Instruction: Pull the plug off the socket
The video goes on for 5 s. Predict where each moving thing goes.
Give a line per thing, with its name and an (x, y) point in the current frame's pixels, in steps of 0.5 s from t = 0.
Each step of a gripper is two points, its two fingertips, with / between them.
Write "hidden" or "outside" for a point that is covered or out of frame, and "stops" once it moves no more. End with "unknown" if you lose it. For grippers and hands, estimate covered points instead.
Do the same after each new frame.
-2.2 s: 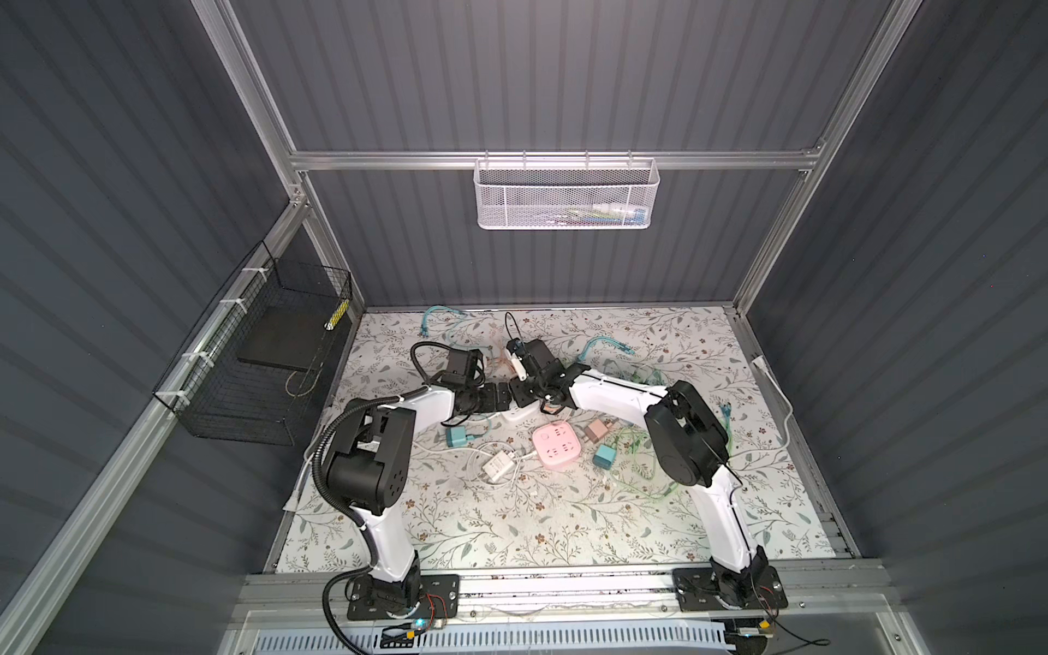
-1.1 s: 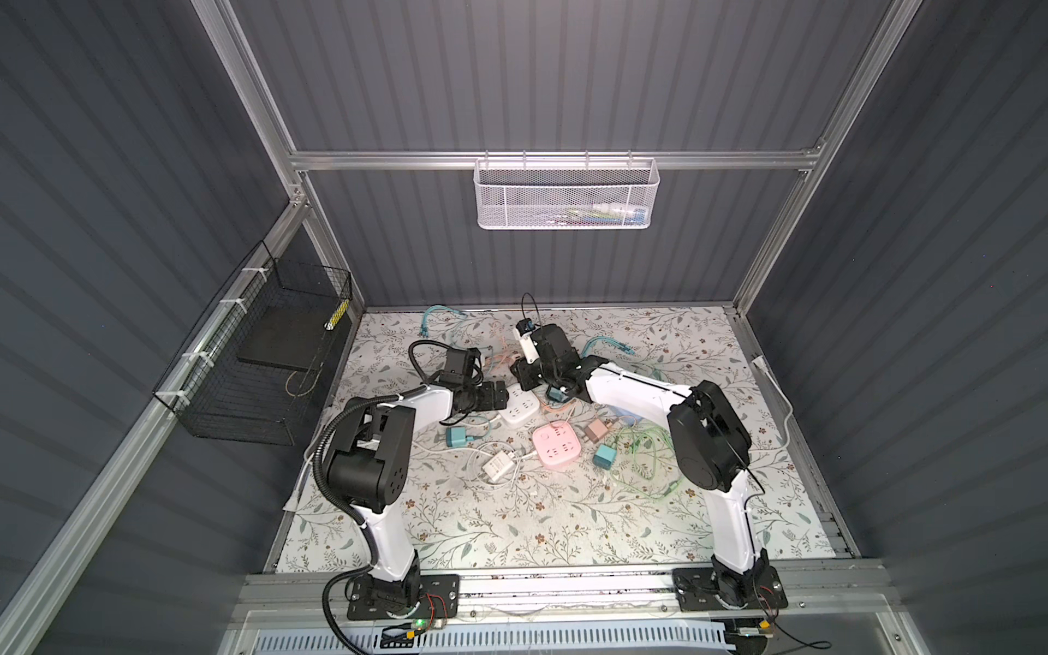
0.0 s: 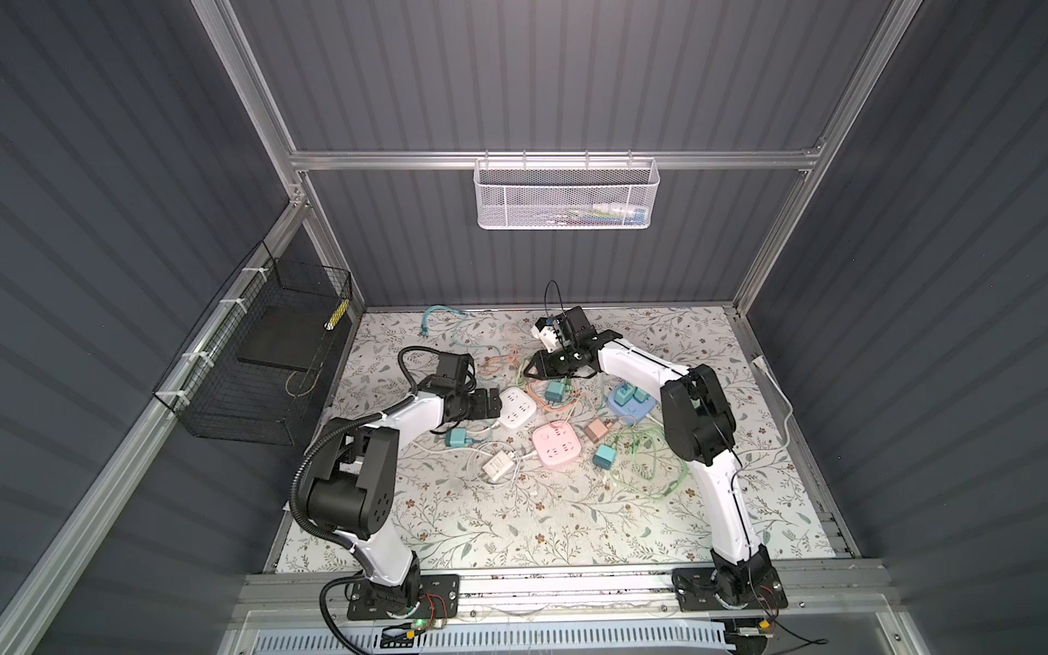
left gripper: (501, 416)/(499, 390) (503, 413)/(502, 386) (515, 411)/(516, 384) (546, 408)/(550, 381) (601, 415)/(610, 388) (627, 425)/(638, 401) (632, 426)/(644, 403) (630, 424)/(641, 401) stops
right gripper: (526, 365)/(530, 378) (529, 359)/(529, 378) (539, 352)/(541, 373) (573, 356)/(581, 380) (631, 373)/(635, 400) (654, 388)/(654, 413) (657, 392)/(654, 413) (656, 391)/(651, 412) stops

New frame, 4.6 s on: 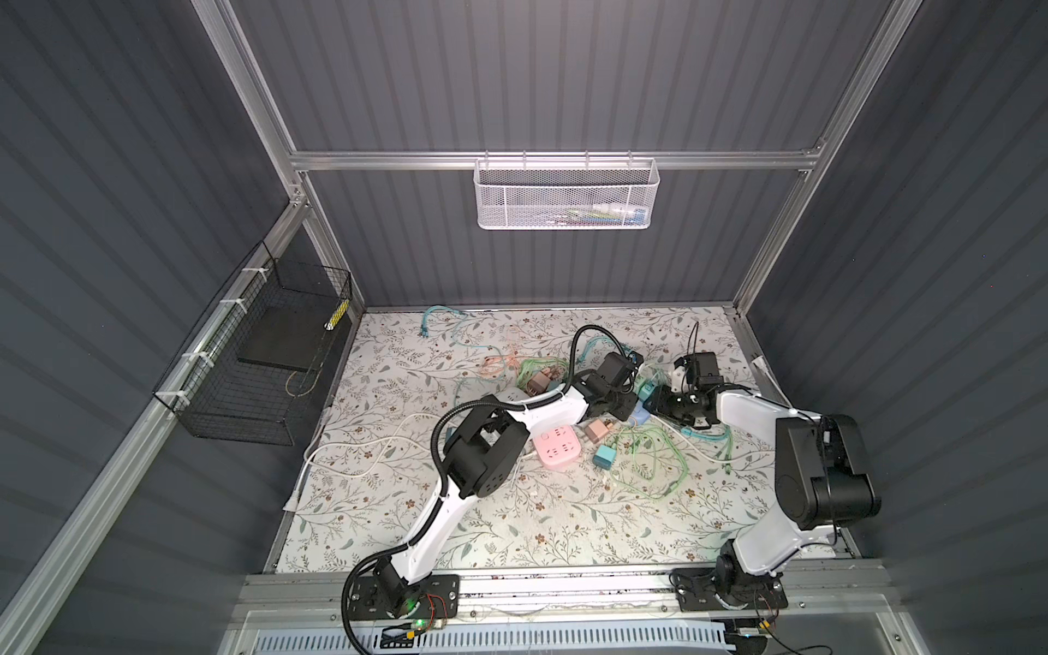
left gripper: (629, 419)/(639, 396) (629, 419)/(639, 396) (630, 422)/(642, 400) (632, 419)/(644, 396) (634, 419)/(646, 397) (632, 417)/(643, 395) (631, 418)/(642, 396) (630, 417)/(642, 395) (629, 416)/(640, 395) (622, 415)/(633, 394) (608, 405)/(619, 382)

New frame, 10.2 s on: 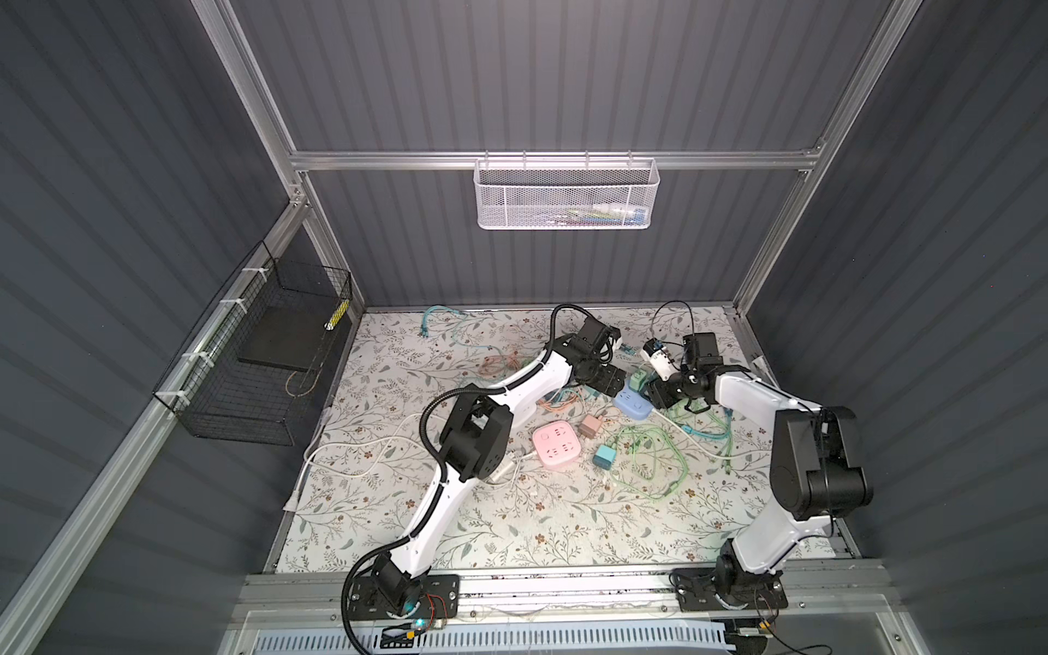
teal plug: (647, 388) (647, 388) (647, 388) (647, 388) (647, 388) (647, 390) (647, 390) (647, 390) (650, 391) (668, 394) (692, 399)
right gripper: (644, 385)/(657, 408) (644, 383)/(657, 405) (644, 384)/(657, 406) (644, 386)/(658, 407) (643, 385)/(657, 407) (642, 388)/(657, 409) (640, 386)/(655, 408) (640, 385)/(655, 406) (645, 390)/(658, 411) (664, 388)/(674, 413) (690, 390)/(693, 413)

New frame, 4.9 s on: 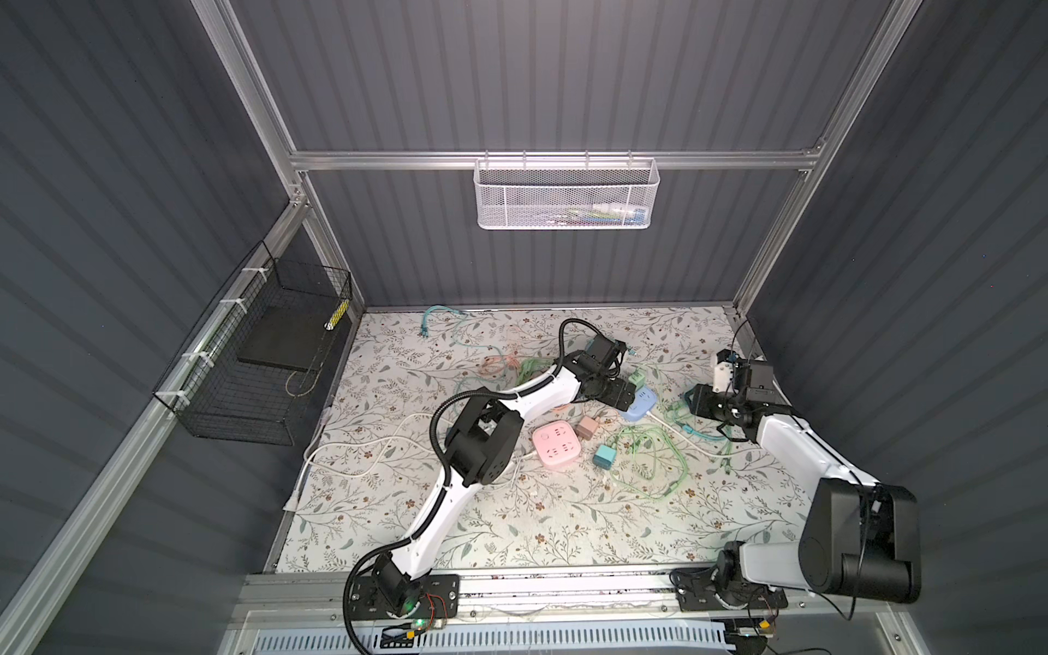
teal plug: (691, 398) (698, 403) (693, 406) (689, 419) stops
left gripper: (629, 411)/(637, 386) (629, 411)/(637, 386) (627, 409)/(637, 386) (626, 413)/(634, 386) (626, 413)/(634, 388) (625, 411)/(632, 386) (623, 409)/(629, 382) (617, 404)/(622, 376) stops
right gripper: (689, 390)/(693, 413) (696, 395)/(696, 414) (691, 398)/(691, 414) (688, 393)/(684, 411) (693, 383)/(691, 403) (680, 383)/(682, 405) (659, 387)/(665, 412) (634, 397)/(645, 422) (631, 391)/(642, 414) (628, 383)/(639, 404) (626, 379)/(639, 399)

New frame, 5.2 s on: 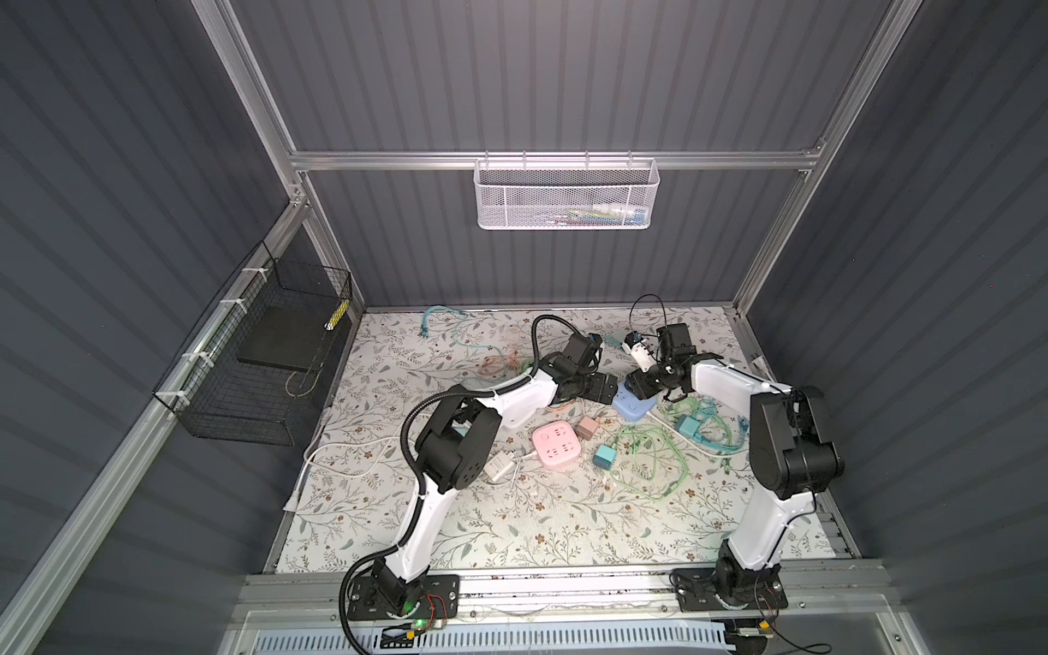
green plug: (634, 385) (634, 385) (635, 386) (636, 386) (638, 387) (639, 388) (641, 385) (650, 377) (662, 374) (666, 376) (668, 386)
right gripper: (626, 378)/(639, 398) (628, 379)/(641, 400) (628, 381)/(643, 402) (630, 382)/(645, 403) (631, 383)/(646, 405) (633, 384)/(648, 406) (635, 381)/(649, 403) (644, 374)/(657, 394) (657, 370)/(667, 388) (661, 372)/(669, 387) (663, 380)/(672, 393)

